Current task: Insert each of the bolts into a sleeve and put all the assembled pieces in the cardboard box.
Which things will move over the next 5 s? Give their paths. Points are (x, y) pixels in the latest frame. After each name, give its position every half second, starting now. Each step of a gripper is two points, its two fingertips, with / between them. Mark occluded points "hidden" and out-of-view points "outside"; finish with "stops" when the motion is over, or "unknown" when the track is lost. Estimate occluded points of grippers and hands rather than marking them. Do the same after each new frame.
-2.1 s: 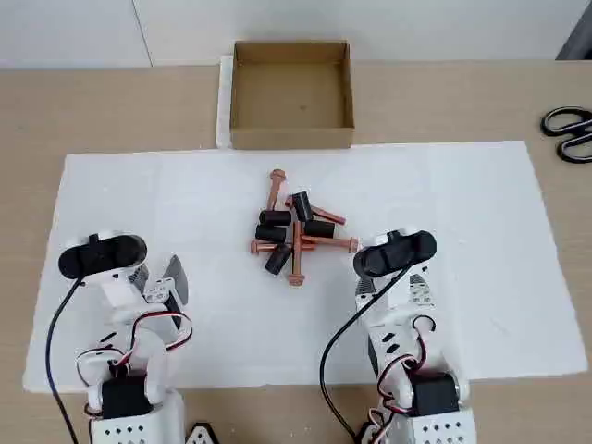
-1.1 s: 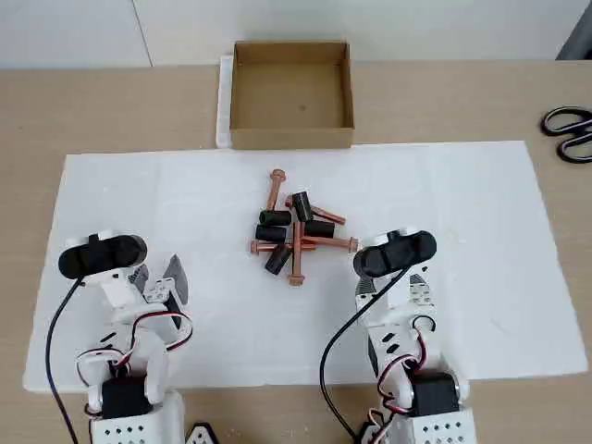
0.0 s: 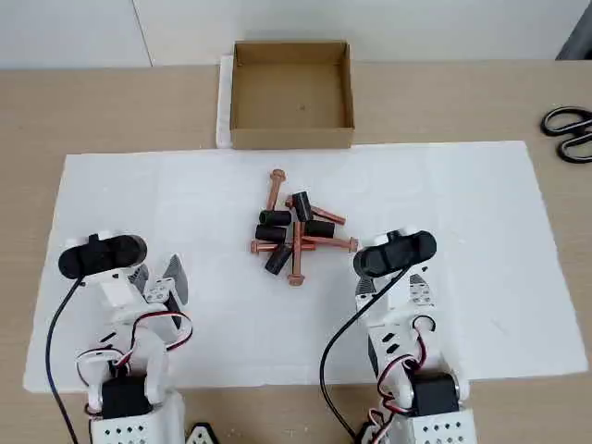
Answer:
left gripper: (145, 260)/(176, 254) (149, 259)/(179, 253) (154, 257)/(186, 251) (164, 255)/(195, 250) (155, 255)/(186, 250) (146, 244)/(179, 238) (154, 234)/(189, 232) (170, 230)/(206, 227) (171, 226)/(208, 222) stops
right gripper: (364, 255)/(405, 248) (364, 255)/(405, 248) (364, 255)/(405, 248) (368, 256)/(410, 248) (404, 253)/(458, 244) (408, 229)/(467, 219) (376, 228)/(426, 215) (343, 216)/(383, 204) (312, 209)/(347, 198) (287, 204)/(317, 194) (288, 204)/(312, 196)

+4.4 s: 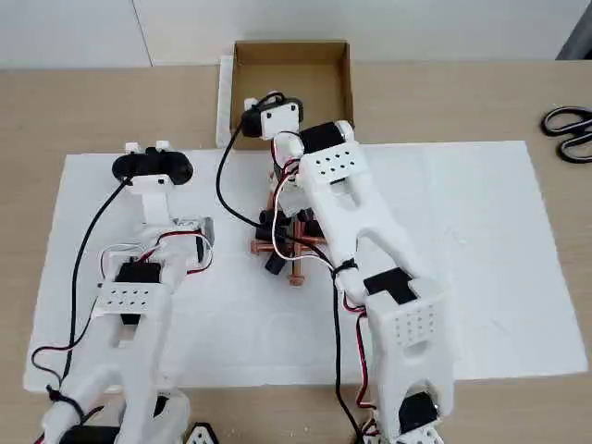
right gripper: (287, 203)/(318, 193) (288, 204)/(313, 196) (288, 204)/(307, 198) (316, 199)/(333, 195) (349, 193)/(367, 189) (383, 187)/(401, 184) (382, 194)/(401, 191) (380, 199)/(399, 196) stops

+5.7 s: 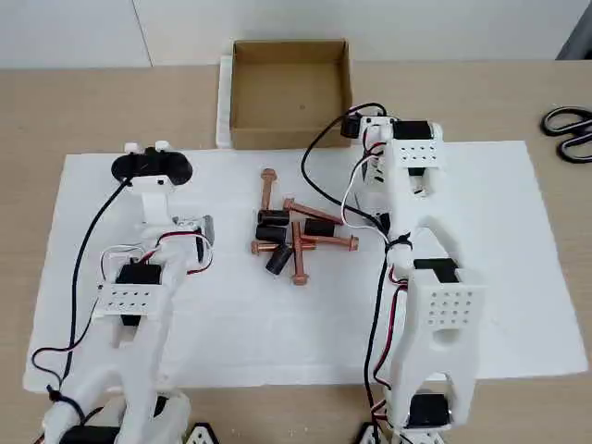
copper bolt: (266, 191) (266, 191) (266, 191) (266, 191) (266, 191) (269, 191) (272, 192) (258, 197) (255, 198) (251, 198) (248, 199)
left gripper: (172, 220)/(209, 216) (172, 220)/(209, 216) (184, 219)/(220, 217) (213, 215)/(247, 218) (242, 212)/(275, 219) (247, 195)/(278, 202) (245, 176)/(275, 180) (240, 173)/(268, 177) (243, 176)/(265, 179) (245, 179)/(262, 182) (248, 182)/(259, 185)
right gripper: (372, 199)/(390, 196) (378, 199)/(396, 196) (386, 197)/(405, 194) (398, 191)/(418, 189) (410, 186)/(430, 184) (415, 185)/(435, 183) stops

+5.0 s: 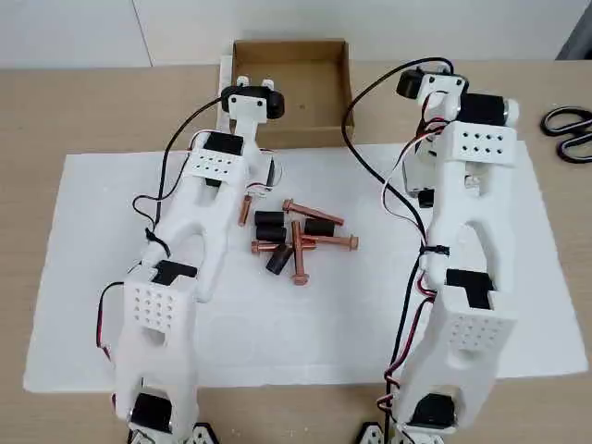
black sleeve: (427, 192) (431, 185) (434, 177) (438, 173) (444, 185) (449, 197) hidden hidden (438, 269) (425, 269) (412, 269)
copper bolt: (248, 199) (239, 195) (229, 191) (216, 183) (184, 160) (152, 137) (143, 178) (142, 215) (142, 247) (148, 239) (155, 232)
left gripper: (248, 182)/(259, 185) (238, 178)/(249, 180) (228, 173)/(239, 176) (213, 166)/(225, 169) (180, 151)/(193, 152) (146, 135)/(161, 136) (135, 177)/(152, 177) (135, 209)/(153, 209) (135, 236)/(155, 234) (142, 231)/(160, 229) (148, 225)/(165, 224)
right gripper: (417, 188)/(438, 186) (420, 181)/(441, 179) (423, 173)/(445, 172) (426, 170)/(449, 168) (430, 182)/(457, 178) (433, 194)/(466, 188) (424, 254)/(457, 246) (422, 265)/(453, 260) (422, 262)/(452, 261) (409, 262)/(439, 260) (395, 263)/(426, 259)

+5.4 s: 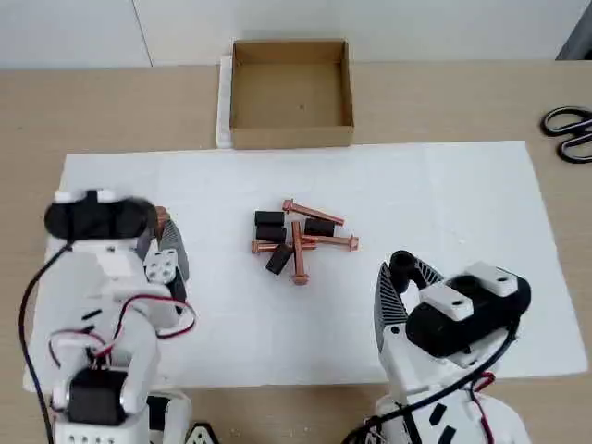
black sleeve: (401, 269) (377, 235) (340, 231) (323, 252) (312, 256) (305, 259) hidden hidden hidden hidden hidden
copper bolt: (160, 226) (184, 197) (210, 179) (244, 185) (270, 190) (285, 195) (296, 204) (302, 212) (301, 220) (301, 231) (301, 238)
left gripper: (154, 221)/(169, 220) (176, 193)/(194, 190) (201, 174)/(219, 171) (234, 181)/(253, 180) (260, 184)/(279, 186) (275, 188)/(295, 191) (287, 197)/(307, 200) (293, 205)/(312, 209) (291, 214)/(311, 218) (291, 225)/(311, 229) (291, 232)/(312, 238)
right gripper: (385, 264)/(415, 258) (361, 232)/(390, 226) (327, 230)/(352, 221) (311, 250)/(335, 241) (300, 257)/(323, 246) (293, 260)/(316, 249) stops

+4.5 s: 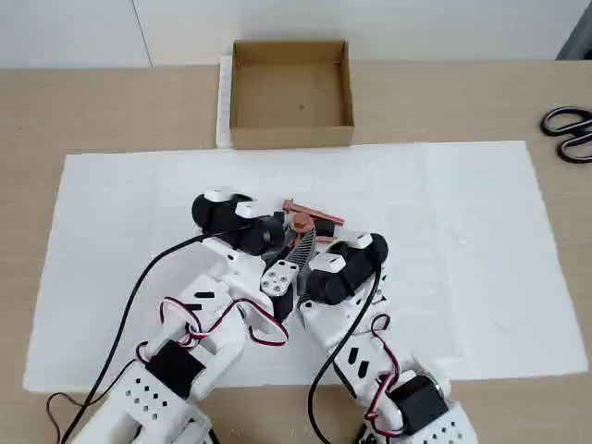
black sleeve: hidden hidden hidden (339, 256) hidden hidden hidden hidden hidden hidden (336, 105)
copper bolt: (301, 231) (301, 238) (318, 240) (336, 243) (371, 230) hidden hidden hidden hidden hidden (336, 98)
left gripper: (291, 225)/(311, 229) (291, 232)/(312, 238) (235, 221)/(266, 221) (178, 209)/(221, 205) (147, 237)/(189, 227) (144, 244)/(185, 233) stops
right gripper: (292, 259)/(315, 248) (292, 259)/(315, 248) (308, 254)/(332, 245) (324, 249)/(348, 241) (357, 233)/(383, 227) (349, 92)/(376, 84) (321, 50)/(344, 43) (313, 60)/(341, 52) (314, 67)/(350, 59) (332, 50)/(374, 41) (364, 44)/(413, 35)

